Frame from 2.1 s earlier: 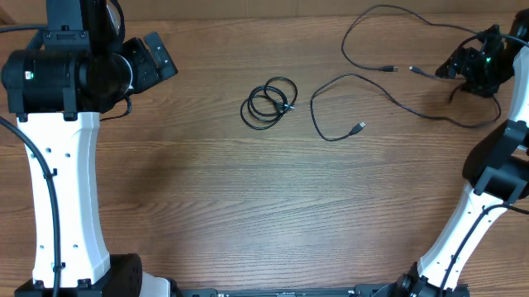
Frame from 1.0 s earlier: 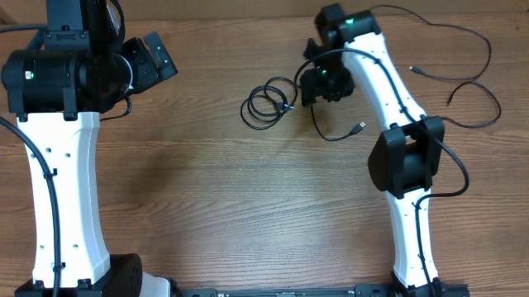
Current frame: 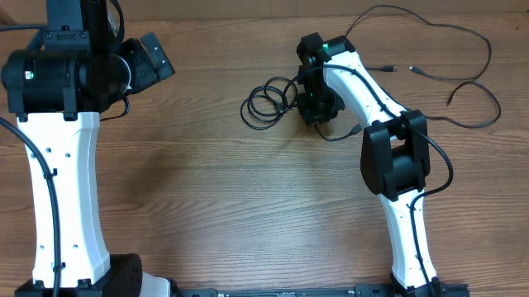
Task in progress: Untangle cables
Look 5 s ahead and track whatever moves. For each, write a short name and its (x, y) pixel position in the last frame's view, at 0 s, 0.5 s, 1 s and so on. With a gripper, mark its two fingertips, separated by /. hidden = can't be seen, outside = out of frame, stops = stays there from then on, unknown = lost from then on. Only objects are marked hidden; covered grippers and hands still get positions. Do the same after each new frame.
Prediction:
wavy black USB cable: (404, 106) (404, 106) (410, 108) (423, 109) stops
robot's right gripper: (311, 124)/(319, 122) (316, 128)/(317, 128) (325, 136)/(325, 136) (340, 130)/(340, 130) (335, 132)/(342, 131) (316, 107)/(351, 102) (274, 84)/(304, 85) (265, 84)/(296, 82) (270, 77)/(302, 73) (285, 69)/(317, 69) (311, 64)/(333, 70)

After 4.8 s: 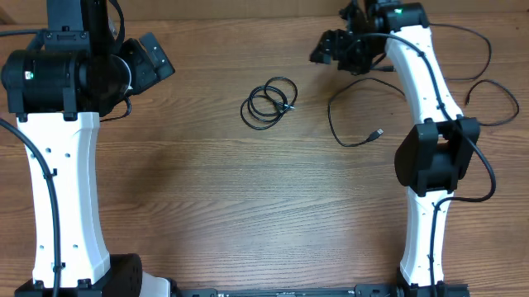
robot's right gripper: (314, 60)/(337, 66) (275, 79)/(302, 82) (270, 85)/(291, 85) (268, 89)/(287, 87) (267, 99)/(281, 96) (268, 99)/(282, 96) (269, 95)/(283, 92) (267, 98)/(280, 94) (268, 100)/(280, 97) (273, 103)/(276, 103) (272, 95)/(272, 95)

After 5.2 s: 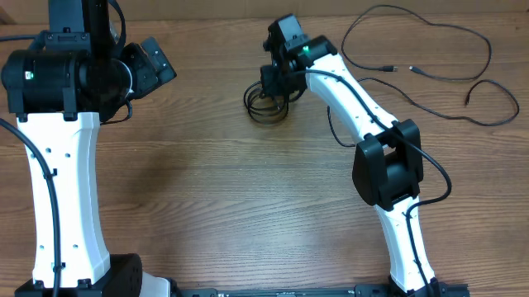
coiled black cable with silver plugs: (267, 100) (253, 101) (225, 111) (224, 102) (219, 93) (216, 93) (219, 103) (222, 108) (223, 105) stops
robot's right gripper: (269, 87)/(269, 87) (254, 80)/(254, 80) (227, 83)/(227, 83) (230, 71)/(230, 71) (233, 54)/(233, 54) (219, 51)/(219, 51) (209, 40)/(209, 40) (239, 55)/(239, 55) (252, 62)/(272, 64) (236, 127)/(257, 124) (236, 133)/(254, 128)

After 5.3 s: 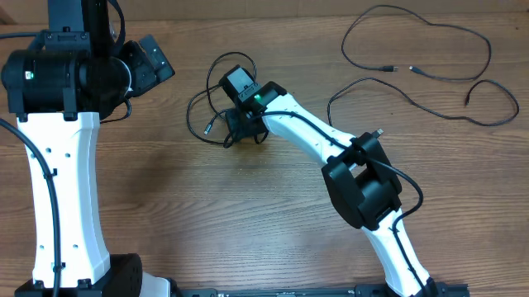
coiled black cable with silver plugs: (223, 103) (221, 114) (207, 100) (198, 74) (224, 81) (242, 101) (222, 99) (235, 105) (258, 99) (269, 93) (250, 99)
robot's left gripper: (121, 94)/(164, 65) (121, 94)/(164, 66) (121, 94)/(164, 66) (121, 94)/(164, 66) (121, 94)/(164, 65) (121, 94)/(164, 66) (121, 95)/(164, 66) (142, 93)/(187, 76) (172, 107)/(212, 101) (211, 119)/(247, 129) (221, 122)/(255, 136)
robot's right gripper: (237, 132)/(252, 127) (247, 131)/(247, 131) (234, 103)/(234, 103) (221, 39)/(221, 39) (226, 12)/(226, 12) (222, 1)/(222, 1) outside (252, 8)/(252, 8) outside outside outside

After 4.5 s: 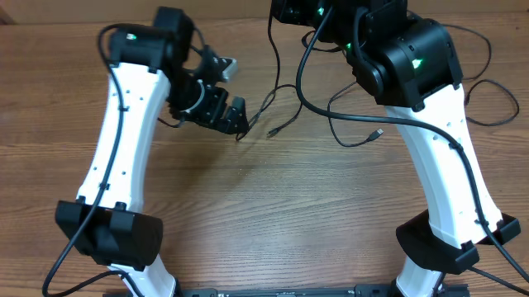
coiled black cable with silver plugs: (269, 93) (250, 99) (255, 100) (258, 101) (257, 100) (254, 101) (244, 95) (210, 78) (209, 75) (266, 96) (274, 101)
robot's left gripper: (211, 119)/(247, 129) (221, 122)/(255, 136) (223, 117)/(249, 127) (227, 118)/(253, 129) (232, 122)/(253, 130) (242, 129)/(245, 130) (238, 126)/(238, 127) (193, 68)/(194, 68) (160, 85)/(173, 79) (148, 95)/(188, 75) (171, 91)/(205, 74)
robot's right gripper: outside outside outside outside outside outside outside outside outside outside (277, 1)/(277, 1)

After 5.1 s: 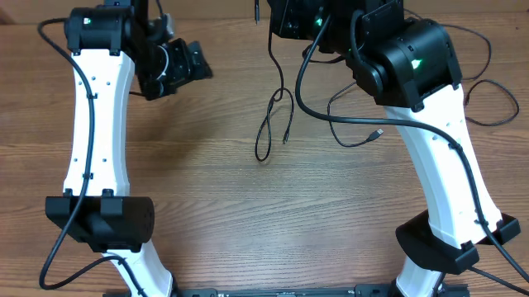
coiled black cable with silver plugs: (274, 101) (267, 102) (267, 102) (267, 101) (264, 101) (259, 96) (253, 86) (246, 81) (289, 106) (332, 130) (368, 152)
robot's left gripper: (181, 89)/(214, 74) (229, 113)/(266, 110) (240, 119)/(271, 119) (241, 113)/(265, 110) (248, 110)/(259, 108) (252, 101)/(252, 100) (228, 55)/(228, 55) (237, 60)/(240, 60) (294, 92)/(305, 97) (273, 83)/(298, 92) (204, 71)/(253, 69)
robot's right gripper: (275, 0)/(275, 0) outside outside outside outside (280, 3)/(280, 3) (327, 4)/(327, 4) (369, 3)/(369, 3) (462, 41)/(462, 41) (475, 49)/(475, 49) (466, 49)/(466, 49)

